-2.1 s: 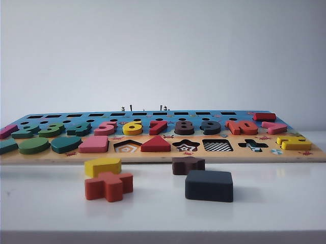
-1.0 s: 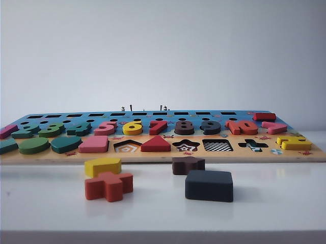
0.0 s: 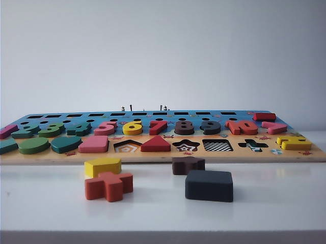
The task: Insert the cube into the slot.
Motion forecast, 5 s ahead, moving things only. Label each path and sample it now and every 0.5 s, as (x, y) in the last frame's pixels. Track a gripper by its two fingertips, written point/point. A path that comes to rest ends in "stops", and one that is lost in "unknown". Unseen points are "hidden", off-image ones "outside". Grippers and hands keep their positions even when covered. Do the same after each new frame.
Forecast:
dark blue square block: (209, 186) (209, 186) (209, 186) (209, 186) (209, 186) (209, 186) (209, 186) (209, 186) (207, 184) (198, 144) (226, 113)
robot's left gripper: outside (15, 45)/(15, 45) (39, 16)/(39, 16) (38, 11)/(38, 11) (33, 14)/(33, 14) (18, 21)/(18, 21) (25, 17)/(25, 17) (42, 8)/(42, 8) (43, 7)/(43, 7) stops
robot's right gripper: outside outside outside (241, 29)/(250, 36) (240, 64)/(239, 81) (229, 124)/(227, 123) (219, 177)/(222, 163) (208, 193)/(213, 178) (208, 189)/(211, 179) (192, 139)/(197, 135) (234, 117)/(231, 108)

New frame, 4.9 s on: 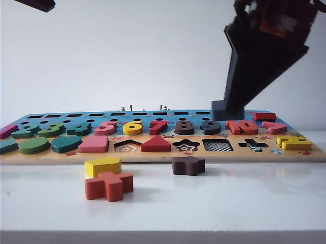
dark blue square block: (228, 110) (223, 120) (218, 131) (217, 138) (218, 139) (219, 141) stops
robot's left gripper: (44, 7)/(44, 7) outside outside outside stops
robot's right gripper: (230, 115)/(228, 107) (229, 128)/(222, 118) (221, 140)/(216, 129) (220, 145)/(215, 134) (220, 145)/(216, 134) (221, 148)/(216, 137) (221, 152)/(213, 134) (199, 97)/(205, 85) (206, 7)/(219, 11) (263, 12)/(264, 12) (325, 32)/outside

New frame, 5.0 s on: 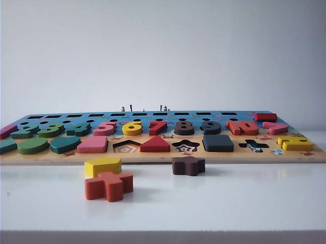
robot's left gripper: outside outside (13, 10)/(13, 10) outside outside outside stops

